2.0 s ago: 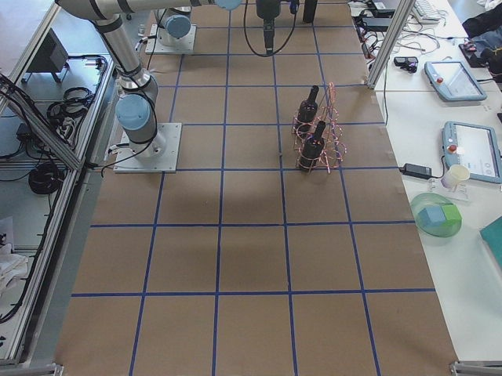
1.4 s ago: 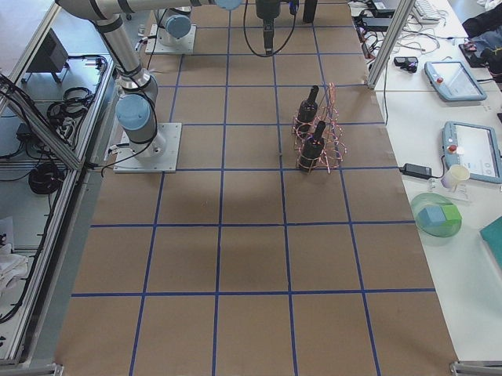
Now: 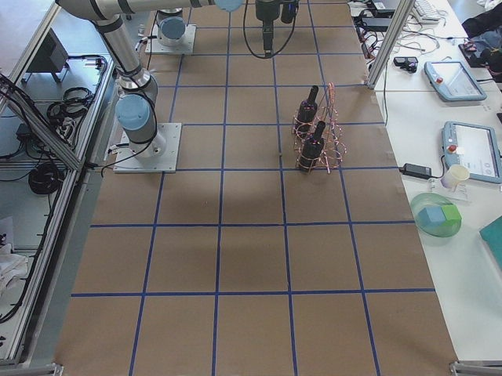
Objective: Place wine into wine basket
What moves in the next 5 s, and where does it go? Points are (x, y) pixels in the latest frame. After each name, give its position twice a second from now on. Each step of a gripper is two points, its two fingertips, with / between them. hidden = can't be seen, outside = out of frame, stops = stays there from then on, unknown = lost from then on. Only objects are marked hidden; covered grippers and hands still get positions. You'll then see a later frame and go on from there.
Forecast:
dark wine bottle: (288, 8) (280, 19) (272, 30) (271, 38) (271, 46) (271, 55) (273, 56) stops
robot's left gripper: outside outside (280, 3)/(280, 7) (276, 16)/(276, 19) (281, 25)/(281, 28) (278, 31)/(278, 34) (281, 31)/(281, 35) (280, 32)/(280, 36) (280, 34)/(280, 37) (280, 34)/(280, 37) (280, 29)/(280, 38)

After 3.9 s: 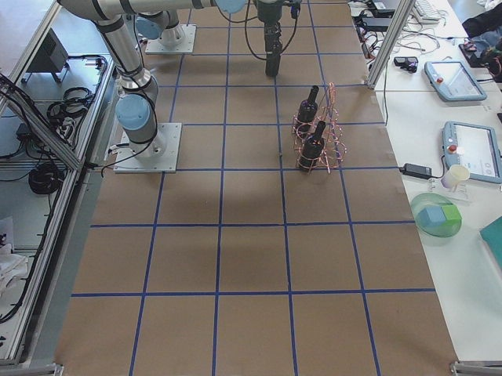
robot's left gripper: (280, 34)/(280, 37) (280, 34)/(280, 38) (280, 30)/(280, 38) (278, 26)/(278, 37) (272, 2)/(272, 14) outside outside outside outside stops
robot's right gripper: (271, 45)/(270, 60) (270, 45)/(270, 60) (270, 44)/(270, 59) (271, 39)/(269, 55) (271, 32)/(270, 46) (273, 28)/(272, 42) (275, 20)/(274, 33) (275, 18)/(275, 31) (274, 23)/(274, 36) (274, 27)/(274, 39) (273, 30)/(273, 41)

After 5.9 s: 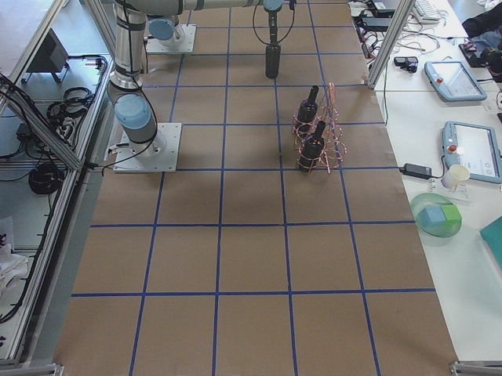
dark wine bottle: (273, 58) (273, 56) (273, 55) (274, 56) (278, 67) (279, 79) (277, 90) (290, 98) (305, 106) (308, 111) (310, 116)
robot's right gripper: (272, 35)/(273, 40) (272, 34)/(272, 39) (270, 31)/(271, 35) (274, 29)/(274, 34) (279, 37)/(280, 42) (275, 45)/(277, 50) (276, 59)/(278, 65) (289, 72)/(293, 78) (304, 79)/(308, 85) (310, 84)/(314, 90) (310, 88)/(314, 94)

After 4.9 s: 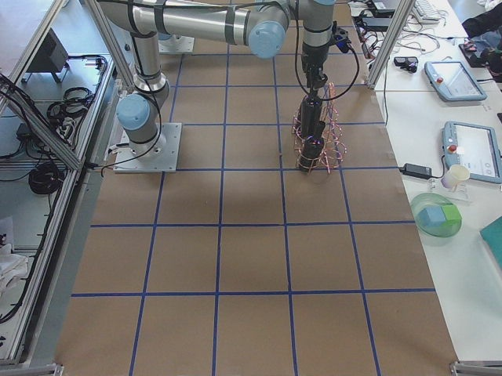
dark wine bottle: (310, 115) (310, 117) (310, 120) (310, 124) (310, 127) (309, 131) stops
robot's right gripper: (310, 88)/(314, 93) (310, 90)/(314, 96) (310, 94)/(314, 100) (311, 99)/(315, 105) (311, 102)/(315, 108) (310, 105)/(314, 111) (309, 108)/(313, 114) (307, 109)/(311, 116) (300, 96)/(311, 112) (286, 70)/(290, 88) (279, 49)/(277, 68)

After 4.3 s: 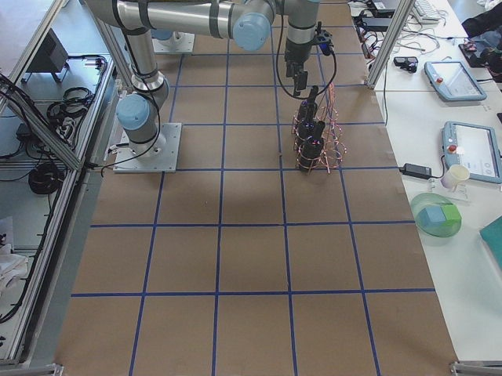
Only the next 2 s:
robot's right gripper: (290, 78)/(297, 96) (281, 55)/(280, 74) (274, 40)/(273, 57) (270, 44)/(268, 60) (269, 47)/(267, 62)

